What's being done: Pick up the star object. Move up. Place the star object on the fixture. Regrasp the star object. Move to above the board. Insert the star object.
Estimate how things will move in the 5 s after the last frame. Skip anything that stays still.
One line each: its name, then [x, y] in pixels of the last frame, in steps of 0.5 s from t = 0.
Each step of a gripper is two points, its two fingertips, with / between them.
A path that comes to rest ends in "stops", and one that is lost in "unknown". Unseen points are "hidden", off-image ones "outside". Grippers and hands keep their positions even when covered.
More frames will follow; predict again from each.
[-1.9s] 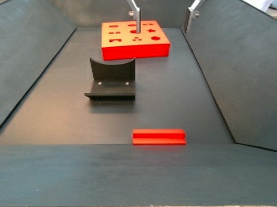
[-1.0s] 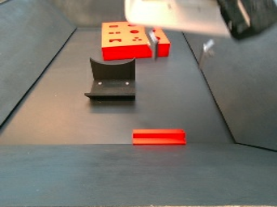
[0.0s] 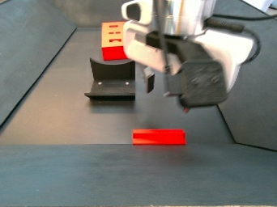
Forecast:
red star-shaped peg: [159, 137] [157, 135] [155, 132] [152, 130] [146, 126] [142, 123] [141, 123] [141, 123] [140, 121] [142, 105] [139, 83]
gripper: [150, 93]/[183, 110] [135, 107]/[164, 129] [131, 118]/[157, 141] [126, 107]/[149, 129] [130, 114]/[153, 136] [128, 115]/[146, 140] [133, 120]/[140, 132] [133, 121]/[140, 133] [129, 119]/[136, 130] [129, 105]/[137, 116] [127, 86]/[135, 97]

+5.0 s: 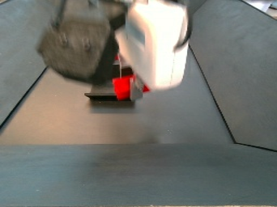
red star-shaped peg: [139, 83] [134, 57] [129, 30] [118, 15] [111, 9] [110, 13] [109, 17] [110, 34] hidden [112, 74] [112, 74]
gripper: [127, 86]/[135, 97] [127, 55]/[136, 65] [115, 37]/[127, 44] [105, 20]/[120, 24] [102, 14]/[117, 17] [102, 21]/[119, 23] [100, 27]/[118, 27] [103, 36]/[120, 35] [106, 65]/[120, 64] [105, 83]/[119, 83] [95, 81]/[126, 80]

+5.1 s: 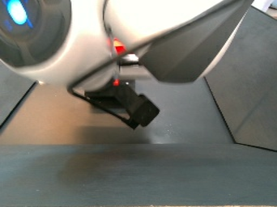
gripper: [94, 78]/[126, 77] [90, 56]/[124, 56] [88, 32]/[124, 30] [91, 7]/[127, 4] [91, 9]/[127, 4] [91, 10]/[127, 6] [91, 8]/[129, 5] [90, 6]/[129, 4] [90, 5]/[129, 2] [95, 29]/[131, 25] [98, 51]/[131, 49]

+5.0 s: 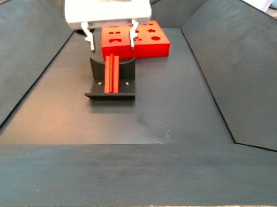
red star-shaped peg: [112, 74] [112, 74] [112, 74] [112, 65] [110, 46] [109, 23] hidden hidden hidden hidden hidden
gripper: [98, 51]/[131, 49] [99, 68]/[130, 66] [98, 70]/[129, 68] [105, 63]/[120, 62] [103, 44]/[120, 43] [99, 15]/[119, 14] outside outside outside outside outside

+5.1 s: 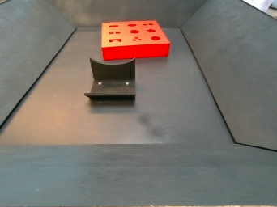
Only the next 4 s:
red star-shaped peg: hidden hidden [150, 1] [151, 5] [151, 11] [151, 16] stops
gripper: outside outside outside outside [147, 4]/[155, 6] [147, 11]/[156, 13] stops

